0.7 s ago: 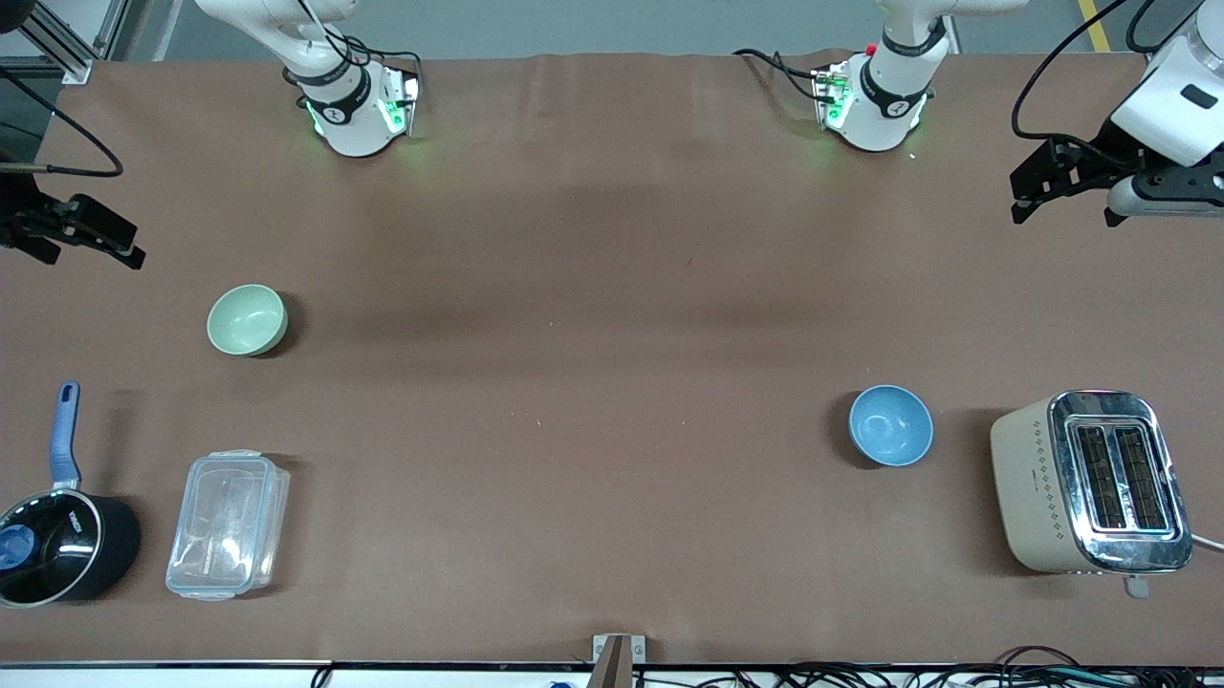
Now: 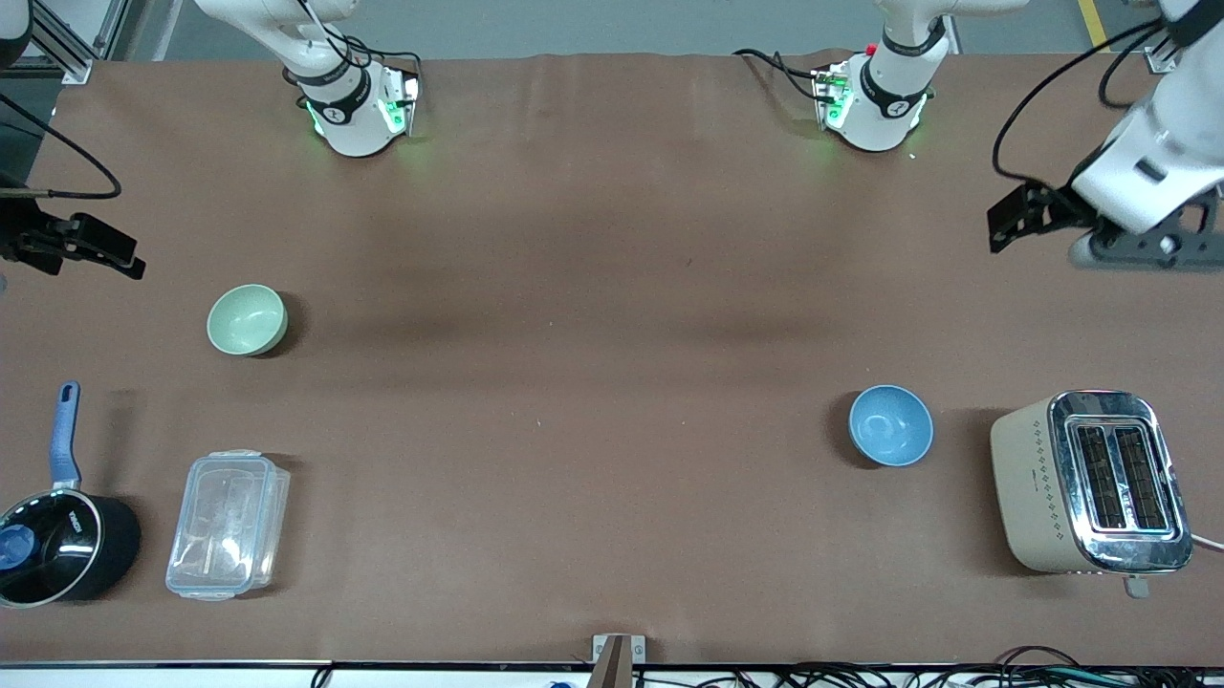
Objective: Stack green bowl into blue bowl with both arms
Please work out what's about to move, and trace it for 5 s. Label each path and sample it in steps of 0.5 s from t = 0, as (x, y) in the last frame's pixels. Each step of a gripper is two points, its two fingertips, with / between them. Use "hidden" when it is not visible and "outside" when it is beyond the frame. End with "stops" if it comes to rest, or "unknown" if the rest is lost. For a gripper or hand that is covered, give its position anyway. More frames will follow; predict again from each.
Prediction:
green bowl: (247, 319) (247, 319) (247, 319) (247, 319) (247, 319) (247, 319) (246, 319) (245, 319) (265, 321) (388, 340) (491, 348)
blue bowl: (891, 424) (891, 424) (891, 424) (891, 424) (882, 413) (805, 402) (704, 379) (589, 347) (568, 346) stops
robot's left gripper: (993, 249)/(1073, 252) (933, 333)/(998, 337) (905, 380)/(960, 382) (896, 405)/(931, 405) (910, 417)/(916, 417) (869, 414)/(871, 414) (719, 363)/(722, 362) (617, 333)/(620, 332) (594, 336)/(600, 334) (616, 389)/(657, 371) (801, 378)/(864, 361)
robot's right gripper: (63, 268)/(139, 272) (63, 268)/(139, 272) (68, 268)/(142, 272) (88, 297)/(153, 299) (140, 315)/(188, 313) (185, 329)/(219, 322) (216, 328)/(231, 324) (222, 326)/(224, 326) (238, 328)/(240, 328) (360, 336)/(362, 337) (500, 346)/(501, 347)

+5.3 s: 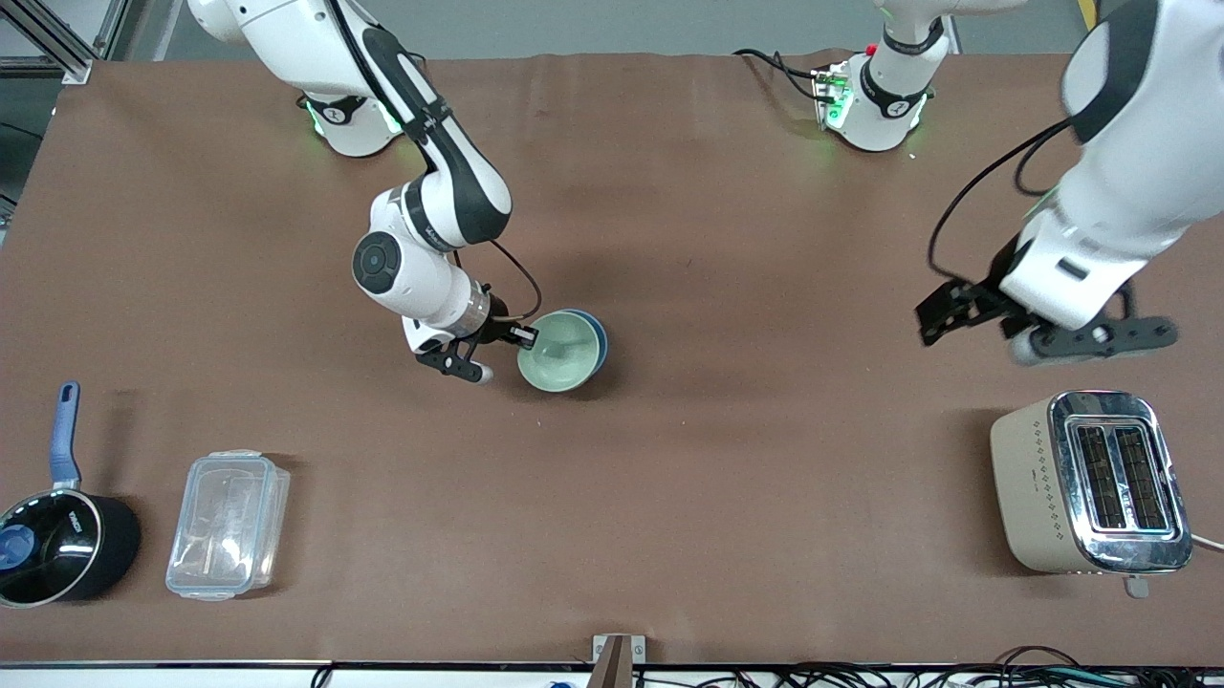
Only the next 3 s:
robot's left gripper: (930, 335)/(1004, 328) (977, 255)/(1056, 254) (982, 228)/(1063, 227) (995, 226)/(1077, 226) (1002, 227)/(1084, 226) (1004, 225)/(1087, 228) (1013, 226)/(1097, 228)
robot's right gripper: (528, 343)/(530, 344) (534, 336)/(536, 337) (527, 327)/(541, 332) (514, 331)/(553, 342) (354, 375)/(393, 391) (160, 330)/(208, 344) (9, 268)/(84, 279)

